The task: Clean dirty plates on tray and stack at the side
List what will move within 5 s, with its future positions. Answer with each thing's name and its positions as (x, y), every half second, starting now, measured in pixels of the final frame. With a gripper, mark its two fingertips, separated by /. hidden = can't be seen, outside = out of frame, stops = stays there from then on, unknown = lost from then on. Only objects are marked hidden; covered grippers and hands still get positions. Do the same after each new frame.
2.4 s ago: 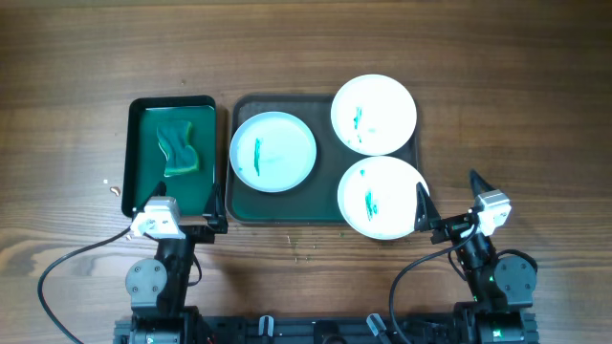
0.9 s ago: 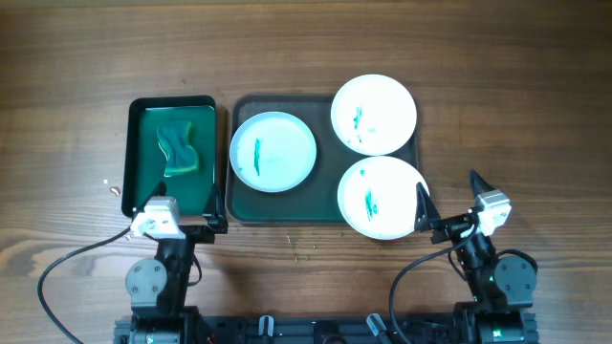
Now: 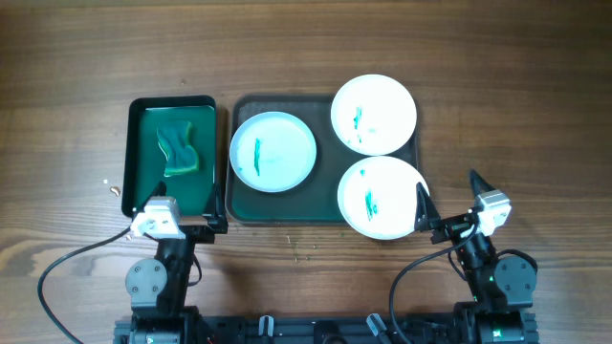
robot's left gripper: (165, 183)/(214, 183) (165, 183)/(214, 183) (165, 182)/(214, 182) (164, 180)/(213, 181) (158, 178)/(209, 179) (156, 180)/(208, 181) (150, 167)/(204, 162) (179, 151)/(226, 140) (185, 151)/(229, 141) (157, 154)/(204, 141) (149, 161)/(182, 148)
robot's right gripper: (420, 183)/(468, 171) (420, 183)/(468, 171) (420, 183)/(468, 171) (420, 183)/(468, 171) (419, 183)/(467, 170) (417, 178)/(466, 163) (407, 155)/(452, 141) (388, 141)/(424, 137) (338, 148)/(367, 148) (307, 139)/(322, 138) (314, 148)/(314, 148)

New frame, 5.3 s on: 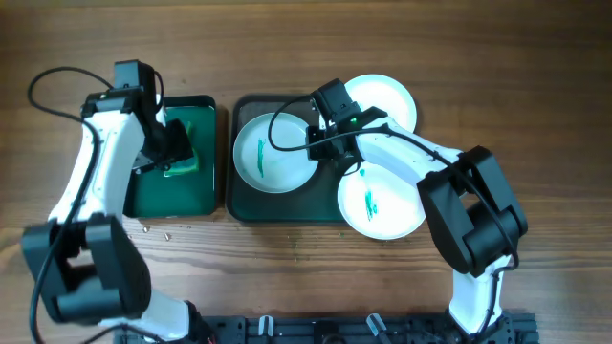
green sponge: (178, 148) (179, 151) (208, 154) (255, 157) (269, 165) (259, 172) (271, 165) (279, 161) (290, 163) (277, 166) (224, 142)
light blue plate: (276, 153) (276, 153) (276, 155) (276, 160) (276, 161) (276, 161) (277, 161) (275, 164) (275, 166) (277, 170) (285, 169)
robot's left gripper: (159, 163)/(187, 155) (166, 151)/(185, 146) (183, 159)/(184, 159) (255, 147)/(256, 147) (279, 158)/(279, 158) (255, 169)/(255, 169) (290, 150)/(290, 150) (290, 156)/(290, 156) (260, 167)/(260, 167) (288, 154)/(288, 154) (219, 132)/(219, 132)
robot's right gripper: (316, 147)/(316, 147) (316, 146)/(317, 146) (316, 146)/(317, 146) (316, 156)/(316, 156) (315, 156)/(316, 156) (315, 157)/(315, 157) (318, 155)/(318, 155) (315, 158)/(315, 158) (313, 160)/(313, 160) (315, 159)/(315, 159) (325, 163)/(325, 163)

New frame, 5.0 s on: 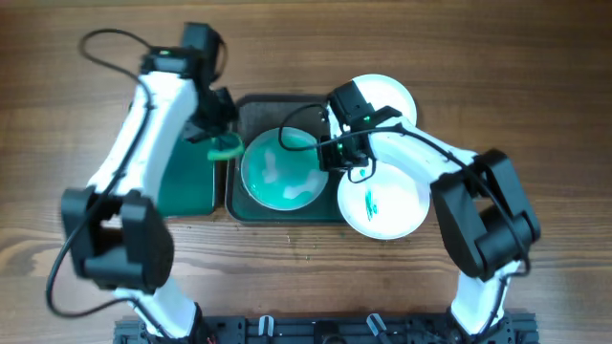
green sponge: (224, 142) (212, 140) (212, 140) (213, 140) (227, 140) (244, 140) (244, 140) (244, 140) (244, 140) (244, 140) (252, 147)
light blue plate: (285, 169) (297, 144) (299, 121) (308, 130) (385, 140) (473, 139) (467, 149) stops
white plate: (383, 198) (383, 198) (383, 198) (383, 198) (383, 198) (383, 198) (383, 198) (372, 195) (312, 181) (297, 175) (293, 175)
robot's left gripper: (219, 132)/(219, 132) (207, 130)/(207, 130) (207, 130)/(207, 130) (207, 130)/(207, 130) (222, 130)/(222, 130) (241, 128)/(241, 128) (241, 128)/(241, 128) (241, 128)/(241, 128) (241, 128)/(241, 128) (241, 129)/(241, 129) (253, 133)/(253, 133)
robot's right gripper: (325, 163)/(325, 163) (335, 137)/(335, 137) (320, 118)/(320, 118) (332, 135)/(332, 135) (458, 113)/(458, 113) (507, 166)/(507, 166) (467, 187)/(477, 197) (419, 200)/(426, 202) (358, 184)/(358, 184) (331, 183)/(339, 185) (331, 171)/(332, 171)

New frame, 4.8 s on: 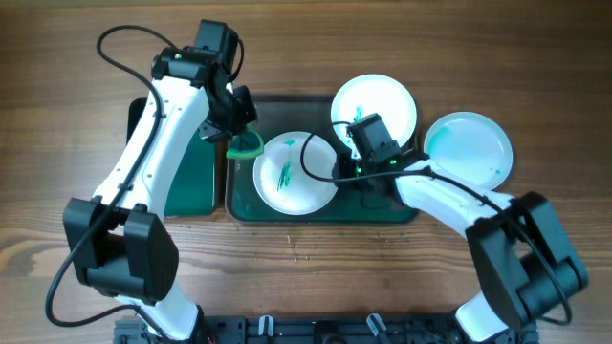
green sponge: (244, 140) (261, 155) (274, 170) (284, 178) (287, 171) (294, 192) (295, 164) (278, 167) (259, 142) (253, 132) (253, 132)
white plate: (295, 173) (291, 176) (291, 176) (290, 176) (290, 175) (291, 178) (290, 175) (290, 179) (311, 180) (332, 144) (332, 128)
robot's left gripper: (242, 129)/(243, 129) (264, 147)/(264, 147) (288, 176)/(288, 176) (272, 174)/(272, 174) (286, 165)/(286, 165) (294, 187)/(294, 187) (287, 157)/(287, 157) (262, 186)/(262, 186) (253, 127)/(253, 127) stops
robot's right gripper: (332, 172)/(341, 172) (331, 171)/(331, 171) (330, 172)/(331, 172) (330, 172)/(330, 172) (330, 172)/(330, 172) (329, 172)/(330, 172) (330, 172)/(330, 172) (329, 176)/(329, 176) (354, 177)/(355, 177) (367, 136)/(367, 136) (354, 127)/(354, 127)

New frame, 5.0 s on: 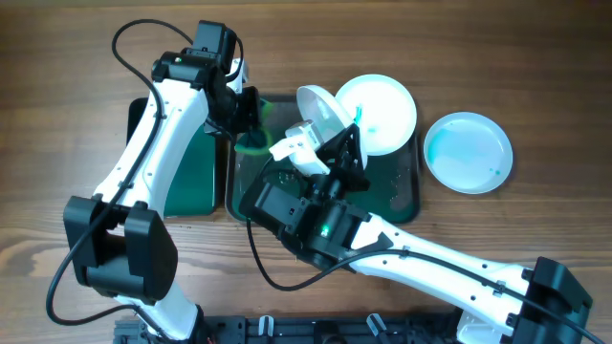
green sponge: (253, 132) (253, 133) (253, 133) (253, 133) (252, 143) (252, 145) (253, 146) (256, 147) (271, 158) (292, 160) (315, 161)
white plate: (332, 128) (364, 141) (479, 136) (469, 152) stops
white plate: (374, 115) (374, 115) (374, 115) (374, 115) (373, 115) (370, 117) (361, 126) (330, 154) (321, 155) stops
robot's left gripper: (253, 125)/(253, 125) (253, 127)/(253, 127) (252, 127)/(253, 127) (252, 127)/(253, 127) (250, 139)/(251, 139) (251, 139)/(251, 139) (251, 137)/(252, 137) (252, 136)/(252, 136) (269, 146)/(269, 146) (292, 149)/(292, 149) (324, 157)/(324, 157)
robot's right gripper: (354, 127)/(354, 127) (410, 131)/(410, 131) (522, 161)/(522, 161) (501, 168)/(512, 181) (416, 104)/(435, 111) (406, 128)/(416, 132) (402, 138)/(402, 138) (362, 165)/(364, 166) (357, 143)/(360, 143) (358, 152)/(358, 152) (360, 153)/(360, 153)

